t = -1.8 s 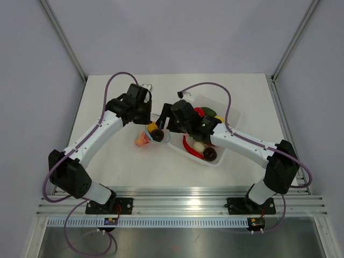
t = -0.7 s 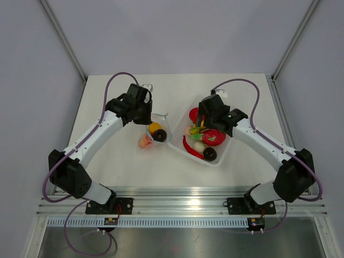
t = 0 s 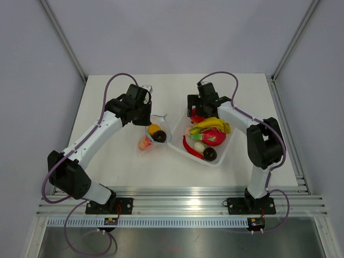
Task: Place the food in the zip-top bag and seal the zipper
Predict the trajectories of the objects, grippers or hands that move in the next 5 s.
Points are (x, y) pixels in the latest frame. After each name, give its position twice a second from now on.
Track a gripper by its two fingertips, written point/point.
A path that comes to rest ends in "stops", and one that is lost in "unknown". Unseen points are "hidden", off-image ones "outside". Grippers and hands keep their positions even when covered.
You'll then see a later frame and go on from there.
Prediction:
clear zip-top bag with blue zipper: (154, 133) (154, 132) (154, 132) (154, 133) (154, 133) (154, 133) (154, 132) (152, 131) (151, 125) (151, 127) (153, 123)
red apple: (197, 115) (200, 111) (180, 119) (165, 125) (162, 126) (162, 128) (162, 127) (159, 126) (149, 119) (146, 126) (152, 129)
yellow-orange fruit: (154, 130) (154, 130) (155, 129) (156, 130) (155, 130) (155, 130) (155, 130) (155, 130) hidden (160, 123) (154, 118)
dark purple plum: (160, 137) (159, 137) (160, 136) (160, 136) (160, 135) (160, 138) (159, 138) (158, 135) (157, 126) (158, 126) (156, 121)
orange-red peach: (145, 143) (145, 142) (145, 141) (144, 141) (145, 142) (144, 140) (143, 140) (145, 139) (154, 140) (154, 141) (155, 136)
robot's left gripper: (150, 124)/(150, 124) (150, 123)/(150, 123) (151, 122)/(151, 122) (154, 124)/(154, 124) (152, 122)/(152, 122) (154, 122)/(154, 122) (154, 122)/(154, 122) (151, 120)/(151, 120) (138, 119)/(139, 119) (139, 120)/(139, 120) (147, 122)/(147, 122)
robot's right gripper: (189, 114)/(205, 114) (192, 111)/(206, 111) (175, 117)/(189, 115) (158, 124)/(171, 123) (153, 122)/(169, 121) (160, 118)/(177, 117) (173, 136)/(184, 136) (168, 135)/(168, 135) (161, 122)/(161, 122) (161, 124)/(161, 124) (156, 124)/(156, 124)

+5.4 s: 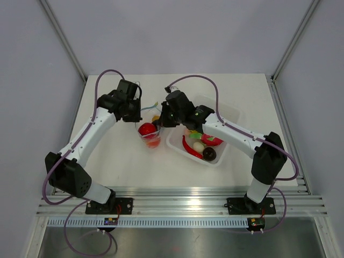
clear zip-top bag with blue zipper: (149, 126) (153, 129) (149, 124) (145, 125) (151, 135) (151, 134) (151, 133) (152, 134) (146, 126) (148, 128) (154, 136)
red apple: (147, 131) (149, 135) (146, 131) (143, 131) (150, 139) (149, 139) (150, 139) (149, 140) (144, 132) (147, 133) (152, 139)
yellow-orange fruit: (156, 121) hidden (154, 118) (148, 118) (151, 129) (152, 129) (153, 127) hidden (143, 111) hidden (157, 130)
dark purple plum: (156, 125) (156, 126) (155, 124) (152, 125) (156, 134) (156, 134) (158, 133) (157, 133) (152, 126) (154, 127) (159, 134)
orange-red peach: (153, 140) (160, 140) (149, 137) (140, 137) (149, 149) (145, 147) (150, 143) (155, 146) (145, 139) (147, 140) (158, 148)
robot's left gripper: (139, 120)/(139, 120) (143, 126)/(143, 126) (144, 119)/(144, 119) (136, 117)/(136, 117) (144, 128)/(144, 128) (145, 126)/(145, 126) (145, 133)/(145, 133) (139, 115)/(139, 115) (141, 120)/(141, 120) (143, 132)/(143, 132) (143, 132)/(143, 132)
robot's right gripper: (158, 123)/(158, 123) (155, 124)/(155, 124) (155, 124)/(155, 124) (158, 128)/(158, 128) (158, 130)/(164, 130) (162, 131)/(162, 131) (157, 131)/(157, 131) (153, 117)/(153, 117) (156, 126)/(156, 126) (155, 129)/(155, 129) (161, 134)/(164, 134)

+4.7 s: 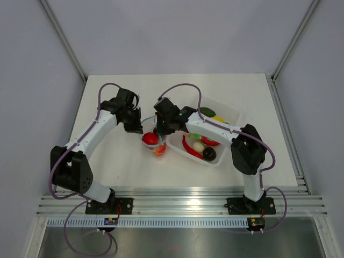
clear zip-top bag with blue zipper: (153, 136) (155, 137) (154, 134) (152, 131) (151, 133) (154, 130) (156, 129) (156, 130) (157, 131) stops
red apple: (151, 140) (152, 139) (151, 136) (154, 135) (154, 136) (155, 134) (155, 134) (155, 135) (155, 136) stops
yellow-orange fruit: hidden (157, 130) (150, 127) (144, 130) (142, 131) (150, 125) (155, 123) hidden (162, 131) (163, 131) (165, 130)
dark purple plum: (159, 134) (160, 133) (157, 130) (153, 125) (153, 127) (151, 126) (150, 126) (152, 127) (155, 128) stops
orange-red peach: (158, 148) (158, 148) (154, 145) (155, 145) (154, 145) (160, 140) (162, 138) (161, 141) (158, 145) stops
robot's left gripper: (142, 132)/(142, 132) (145, 131)/(145, 131) (147, 129)/(147, 129) (149, 129)/(149, 129) (149, 129)/(149, 129) (148, 129)/(148, 129) (148, 131)/(148, 131) (149, 129)/(149, 129) (150, 126)/(150, 126) (151, 126)/(151, 126) (157, 127)/(157, 127)
robot's right gripper: (158, 133)/(158, 133) (160, 133)/(167, 133) (159, 131)/(171, 129) (159, 123)/(168, 123) (160, 130)/(165, 130) (156, 125)/(156, 125) (158, 126)/(158, 126) (160, 127)/(160, 127) (156, 125)/(163, 125) (161, 129)/(161, 129) (158, 129)/(158, 129)

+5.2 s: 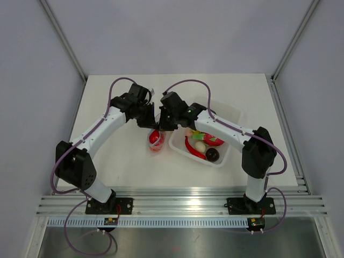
clear zip-top bag with blue zipper: (157, 133) (157, 134) (156, 134) (155, 135) (154, 136) (153, 136) (152, 135) (150, 129) (150, 126) (150, 131) (150, 130)
red apple: (156, 138) (155, 138) (153, 138) (152, 139) (151, 139) (151, 141) (148, 140) (141, 132) (139, 129) (140, 134) (140, 132)
dark purple plum: (156, 128) (156, 129) (154, 131) (153, 132) (152, 132) (153, 133) (154, 132) (153, 124) (153, 121) (153, 126) (153, 125)
orange-red peach: (156, 145) (156, 146) (154, 148) (153, 149) (153, 149) (156, 150) (158, 148) (154, 139) (152, 136) (153, 142) (152, 141)
robot's left gripper: (157, 127)/(157, 127) (153, 128)/(157, 128) (145, 120)/(156, 119) (147, 120)/(158, 118) (151, 122)/(159, 120) (155, 122)/(161, 120) (156, 120)/(156, 119) (153, 114)/(153, 114) (153, 116)/(154, 116) (152, 119)/(152, 119) (152, 119)/(152, 119)
robot's right gripper: (158, 129)/(158, 129) (158, 129)/(158, 129) (157, 129)/(157, 129) (155, 131)/(159, 131) (157, 131)/(157, 131) (156, 129)/(156, 129) (153, 129)/(165, 129) (169, 115)/(179, 113) (163, 119)/(171, 112) (161, 114)/(164, 104) (159, 118)/(159, 110)

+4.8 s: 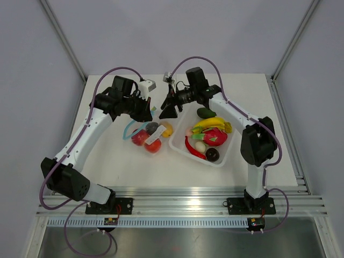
clear zip-top bag with blue zipper: (150, 133) (150, 131) (151, 131) (152, 129) (153, 127) (153, 128) (153, 130) (153, 130) (153, 129) (155, 123) (159, 113)
red apple: (140, 137) (140, 134) (142, 135) (142, 134) (143, 132) (143, 132) (144, 135) (144, 135) (144, 135) (147, 129) (152, 120)
yellow-orange fruit: (166, 130) (166, 128) (167, 127) (167, 125) (168, 124) (168, 125) (169, 127) (169, 127) (169, 126) (170, 117) (174, 105)
dark purple plum: (152, 128) (153, 127) (154, 126) (154, 125) (154, 123) (155, 123) (155, 126) (156, 126) (155, 125) (157, 118) (161, 107)
orange-red peach: (153, 145) (153, 143) (155, 142) (156, 138) (158, 135) (158, 135) (159, 139) (159, 138) (159, 137) (161, 128) (165, 119)
robot's left gripper: (152, 119)/(152, 119) (152, 119)/(153, 119) (152, 119)/(152, 119) (151, 120)/(151, 120) (136, 107)/(152, 113) (144, 104)/(153, 109) (150, 107)/(156, 112) (153, 109)/(156, 112) (155, 112)/(156, 112) (153, 109)/(154, 110) (151, 111)/(151, 111)
robot's right gripper: (159, 118)/(161, 109) (157, 120)/(157, 112) (154, 117)/(154, 114) (152, 114)/(152, 114) (153, 115)/(153, 115) (153, 115)/(153, 115) (154, 117)/(154, 117) (154, 118)/(154, 118) (154, 117)/(154, 117) (155, 108)/(155, 108) (161, 94)/(161, 94)

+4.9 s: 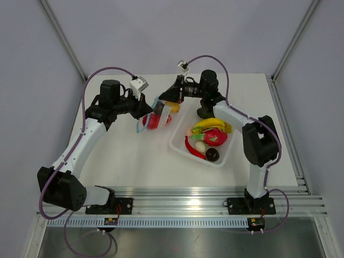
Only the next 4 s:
clear zip-top bag with blue zipper: (158, 114) (163, 109) (166, 106) (169, 102) (161, 108) (144, 124) (136, 136) (123, 137) (111, 137)
red apple: (151, 121) (155, 115) (156, 111) (159, 107) (152, 111) (138, 127) (131, 134) (116, 136) (103, 138)
yellow-orange fruit: (173, 106) (178, 103) (180, 102) (184, 100) (175, 109) (155, 123) (146, 130) (135, 127) (124, 124)
dark purple plum: (160, 109) (164, 103) (167, 101) (171, 99) (164, 105) hidden hidden hidden hidden
orange-red peach: (164, 118) (167, 119) (167, 117) (169, 115) (159, 123) (141, 138) (134, 145) (126, 143) (117, 142)
robot's left gripper: (152, 109)/(152, 110) (149, 110)/(149, 111) (149, 109)/(149, 109) (147, 110)/(148, 111) (139, 111)/(140, 111) (130, 110)/(132, 111) (128, 107)/(146, 112) (123, 118)/(142, 123) (123, 119)/(142, 123)
robot's right gripper: (159, 97)/(159, 97) (167, 88)/(167, 88) (174, 84)/(174, 84) (181, 77)/(181, 77) (184, 71)/(186, 69) (189, 68)/(196, 68) (209, 96)/(225, 101) (239, 120)/(257, 127) (242, 128)/(260, 136)

